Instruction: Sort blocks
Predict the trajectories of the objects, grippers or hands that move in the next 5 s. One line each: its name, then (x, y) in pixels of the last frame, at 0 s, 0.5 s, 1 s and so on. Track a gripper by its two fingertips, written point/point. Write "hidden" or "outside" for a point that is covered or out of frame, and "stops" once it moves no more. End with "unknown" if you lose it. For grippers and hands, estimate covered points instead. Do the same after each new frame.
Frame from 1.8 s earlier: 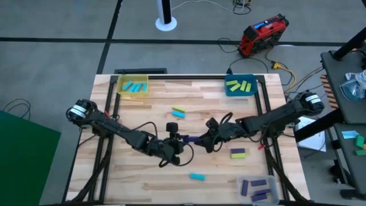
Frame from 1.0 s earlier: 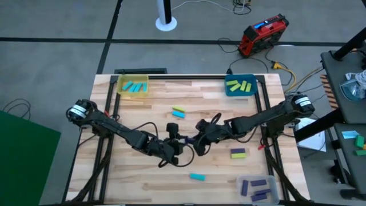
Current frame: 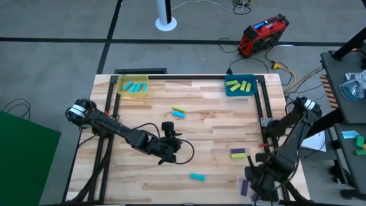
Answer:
cyan block: (178, 114) (178, 114) (178, 114) (178, 114) (178, 114) (178, 114) (179, 114) (180, 113) (180, 129) (180, 146) (180, 156)
left gripper: (182, 134)/(182, 143) (182, 133)/(181, 142) (177, 132)/(177, 141) (179, 114)/(178, 123) (178, 103)/(178, 112) (179, 103)/(177, 111) (180, 104)/(177, 112) (180, 104)/(177, 112) (180, 103)/(178, 110) stops
right gripper: (257, 190)/(260, 195) (259, 193)/(262, 201) (232, 153)/(236, 161) (223, 130)/(226, 138) (219, 120)/(221, 128) stops

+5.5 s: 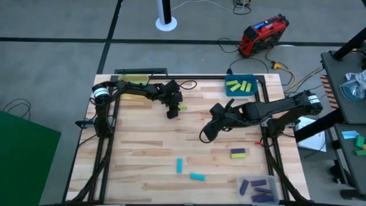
lime green block: (181, 106) (184, 106) (186, 107) (188, 105) (188, 104) (189, 105) (190, 105) hidden (235, 86) hidden hidden
left gripper: (180, 104)/(180, 110) (182, 103)/(182, 109) (184, 104)/(185, 110) (187, 102)/(188, 109) (189, 101)/(190, 108) (189, 101)/(190, 109) (186, 102)/(187, 111) (181, 104)/(183, 113) (175, 110)/(172, 117) (167, 131)/(161, 136) (171, 153)/(163, 153)
right gripper: (217, 120)/(219, 128) (211, 111)/(212, 119) (199, 105)/(200, 112) (192, 102)/(192, 109) (191, 102)/(192, 109) (191, 102)/(192, 108) (205, 93)/(206, 99) (232, 78)/(234, 84) (234, 79)/(237, 86) (230, 81)/(232, 89) (226, 87)/(228, 95)

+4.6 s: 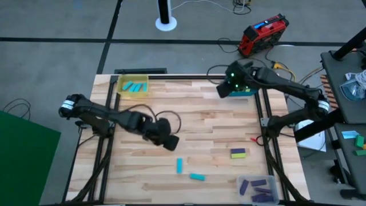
cyan block: (180, 165) (180, 165) hidden hidden hidden (178, 166) (176, 164) (167, 137) (149, 93) (133, 77) (132, 85)
left gripper: (166, 136)/(159, 141) (173, 157)/(164, 156) (180, 163)/(171, 161) (183, 166)/(174, 163) (182, 166)/(174, 164) (181, 166)/(174, 164) (179, 164)/(173, 162) (170, 137)/(164, 136) (152, 92)/(145, 93) (137, 75)/(130, 74) (138, 80)/(129, 80)
right gripper: (229, 82)/(231, 89) (225, 89)/(228, 96) (225, 90)/(228, 97) (225, 90)/(228, 97) (225, 90)/(228, 98) (225, 90)/(228, 98) (224, 90)/(226, 97) (222, 88)/(225, 96) (223, 86)/(226, 93) (223, 81)/(226, 89) (224, 80)/(227, 88)

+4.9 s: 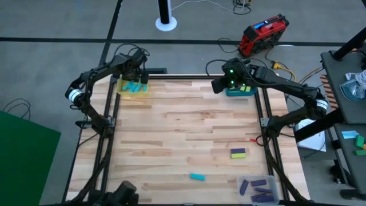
cyan block: (132, 85) (133, 86) (135, 88) (138, 89) stops
left gripper: (138, 80)/(129, 80) (139, 81)/(129, 80) (147, 92)/(138, 93) (154, 104)/(146, 107) (160, 115)/(153, 121) (160, 123)/(155, 130) (161, 127)/(155, 134) (163, 127)/(157, 134) stops
right gripper: (224, 80)/(227, 88) (224, 81)/(227, 88) (223, 94)/(226, 102) (221, 108)/(225, 115) (219, 125)/(223, 132) (215, 151)/(219, 158) (220, 157)/(225, 163) (233, 149)/(237, 155) (236, 147)/(240, 154) (234, 146)/(237, 153) (235, 146)/(237, 153)

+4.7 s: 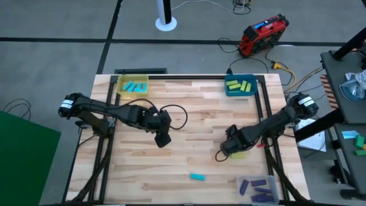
left gripper: (164, 126)/(158, 133) (164, 126)/(159, 133) (165, 125)/(159, 132) (165, 125)/(159, 132) (165, 125)/(159, 132) (165, 125)/(159, 132) (164, 128)/(158, 135) (163, 138)/(157, 146) (161, 151)/(156, 158) (168, 149)/(163, 156) (176, 138)/(171, 145)
right gripper: (234, 145)/(237, 153) (235, 146)/(237, 153) (236, 147)/(237, 153) (237, 149)/(237, 156) (238, 160)/(240, 167) (252, 187)/(253, 193) (245, 172)/(247, 180) (235, 155)/(237, 164) (226, 139)/(227, 147) (240, 141)/(241, 150) (239, 140)/(240, 149)

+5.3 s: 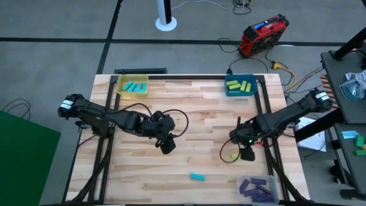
lime green block: (238, 156) hidden hidden hidden hidden hidden (236, 86) stops
left gripper: (177, 136)/(172, 142) (177, 136)/(172, 142) (177, 136)/(172, 142) (177, 136)/(172, 142) (177, 136)/(172, 143) (177, 136)/(172, 143) (178, 138)/(175, 145) (182, 149)/(181, 158) (192, 169)/(189, 180) (199, 175)/(197, 185) (200, 175)/(199, 184)
right gripper: (236, 140)/(237, 149) (234, 149)/(235, 157) (236, 152)/(237, 158) (231, 124)/(232, 130) (230, 96)/(231, 101) (236, 80)/(232, 84) (233, 86)/(227, 90) (229, 106)/(225, 112) (243, 119)/(240, 127) (242, 120)/(239, 127) (240, 120)/(236, 127)

